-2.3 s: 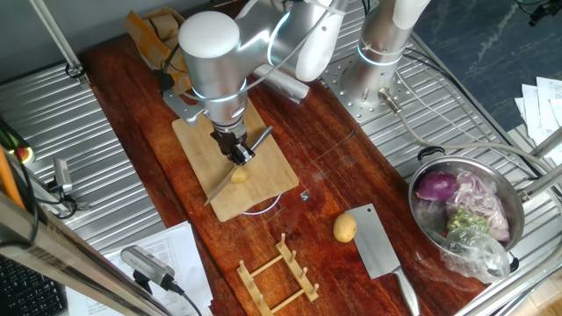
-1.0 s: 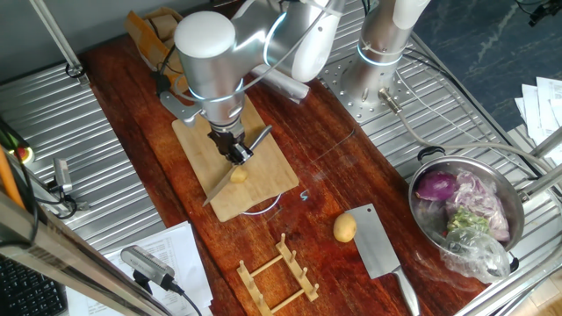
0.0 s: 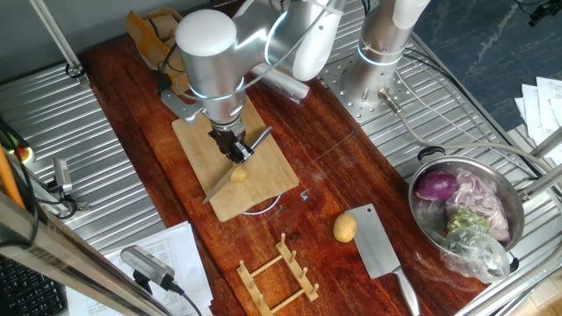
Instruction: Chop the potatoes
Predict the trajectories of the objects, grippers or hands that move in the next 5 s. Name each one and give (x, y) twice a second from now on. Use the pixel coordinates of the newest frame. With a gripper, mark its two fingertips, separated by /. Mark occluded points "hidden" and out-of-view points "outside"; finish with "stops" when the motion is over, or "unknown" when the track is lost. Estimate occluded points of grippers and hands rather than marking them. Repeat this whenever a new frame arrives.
gripper: (234, 162)/(234, 162) (235, 162)/(235, 162) (236, 161)/(236, 161) (236, 161)/(236, 161) (236, 161)/(236, 161) (238, 161)/(238, 161) (240, 161)/(240, 161) (243, 161)/(243, 161) (245, 159)/(245, 159) (244, 161)/(244, 161) (243, 163)/(243, 163)

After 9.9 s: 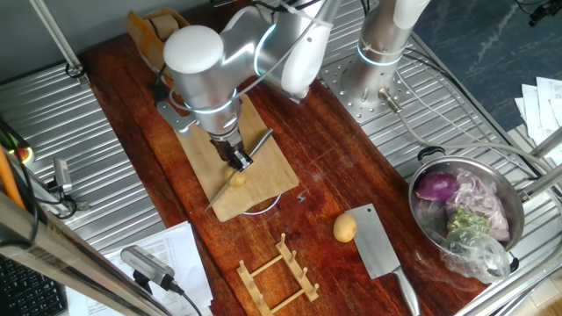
larger potato piece: (238, 178) (238, 178) (238, 178) (238, 178) (238, 178) (237, 178) (234, 177) (235, 178) (238, 181) (243, 183) (249, 186)
smaller potato piece: (232, 172) (232, 172) (232, 172) (232, 172) (232, 172) (231, 172) (228, 170) (225, 170) (223, 169) stops
gripper: (237, 169)/(237, 169) (236, 166)/(236, 166) (238, 162)/(238, 162) (241, 164)/(234, 157) (246, 162)/(236, 153) (244, 165)/(238, 159) (240, 163)/(240, 163) stops

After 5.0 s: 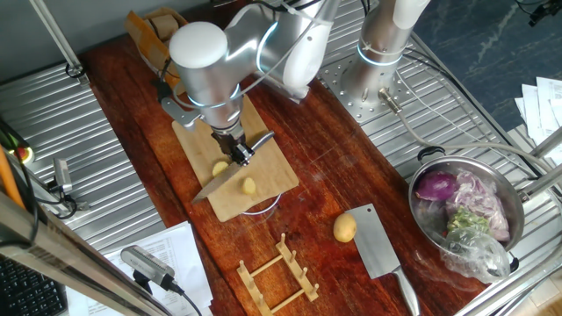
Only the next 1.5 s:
gripper: (239, 163)/(238, 163) (243, 166)/(233, 158) (242, 161)/(232, 153) (235, 150)/(227, 144)

